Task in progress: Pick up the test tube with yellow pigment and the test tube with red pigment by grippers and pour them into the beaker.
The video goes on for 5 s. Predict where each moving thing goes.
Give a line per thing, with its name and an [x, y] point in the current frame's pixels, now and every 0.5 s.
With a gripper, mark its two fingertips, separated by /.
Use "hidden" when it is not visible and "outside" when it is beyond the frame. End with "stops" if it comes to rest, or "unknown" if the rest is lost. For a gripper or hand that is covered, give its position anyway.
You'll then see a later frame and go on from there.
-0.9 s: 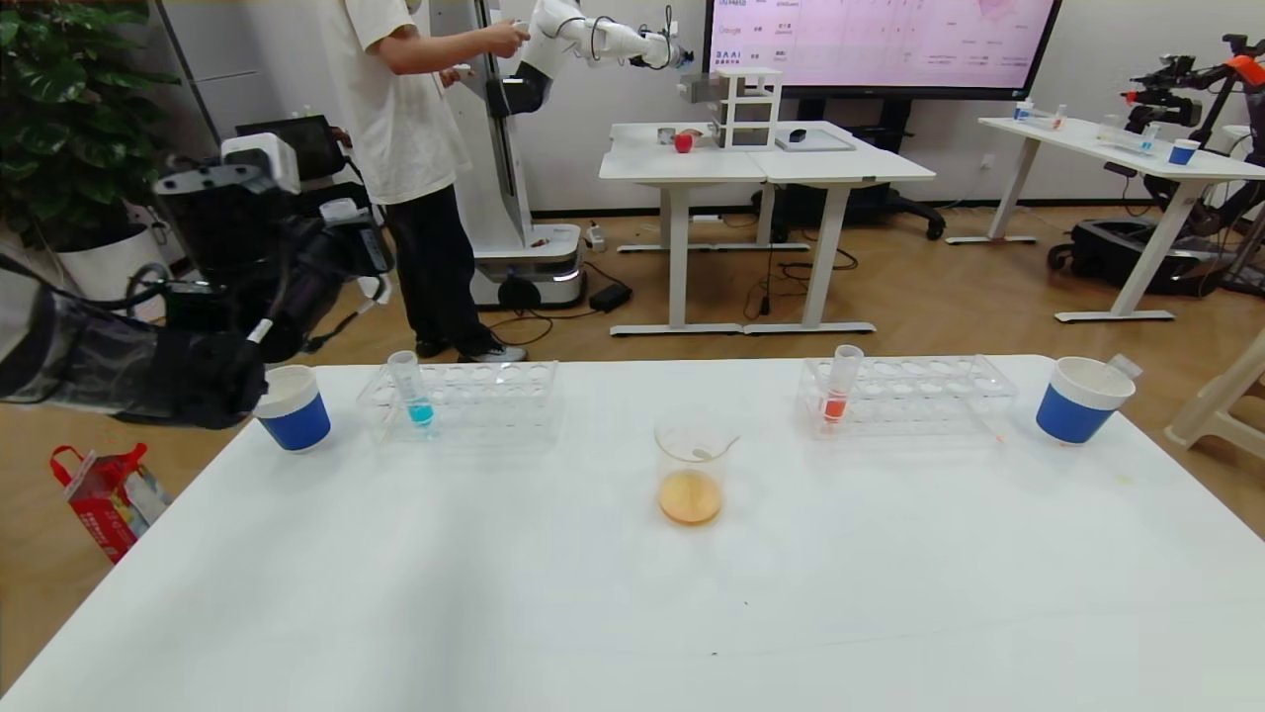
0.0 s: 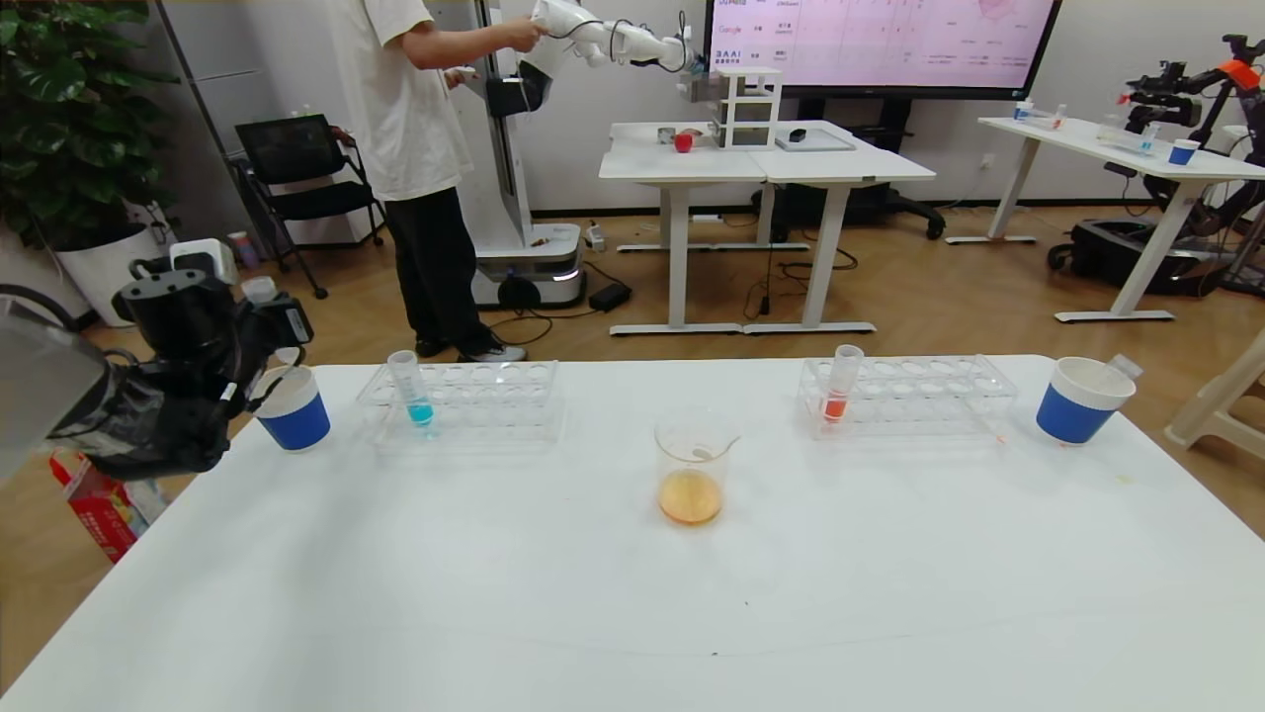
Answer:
empty clear test tube: [275, 328] [273, 330] [265, 322] [243, 302] [236, 317] [237, 329] [235, 318] [258, 341] [271, 361] [275, 371] [268, 356]
robot's left gripper: [262, 302]/[284, 298] [271, 328]/[293, 324] [257, 317]/[280, 313] [238, 302]/[262, 297] [237, 325]/[261, 321] [238, 335]/[261, 332] [230, 331]/[254, 329] [255, 347]/[277, 345] [276, 380]/[297, 378] [272, 380]/[294, 377] [262, 357]/[283, 355]

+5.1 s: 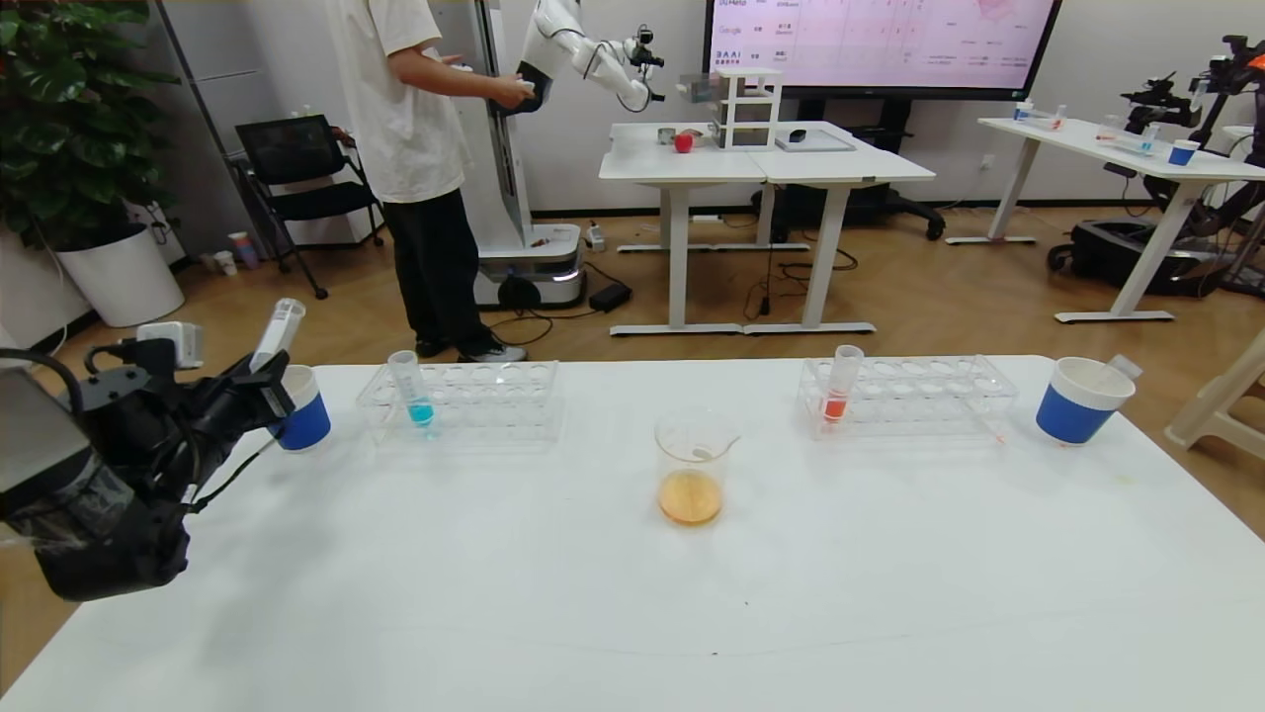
empty clear test tube: [267, 354] [279, 364] [282, 369] [281, 371] [281, 374] [282, 384] [284, 394] stops
robot's left gripper: [263, 359]/[284, 357] [278, 371]/[299, 369] [277, 378]/[298, 375] [276, 378]/[296, 375] [258, 378]/[313, 372] [245, 380]/[325, 371] [221, 333]/[306, 326] [203, 257]/[298, 251] [158, 221]/[269, 215] outside/[99, 179] outside

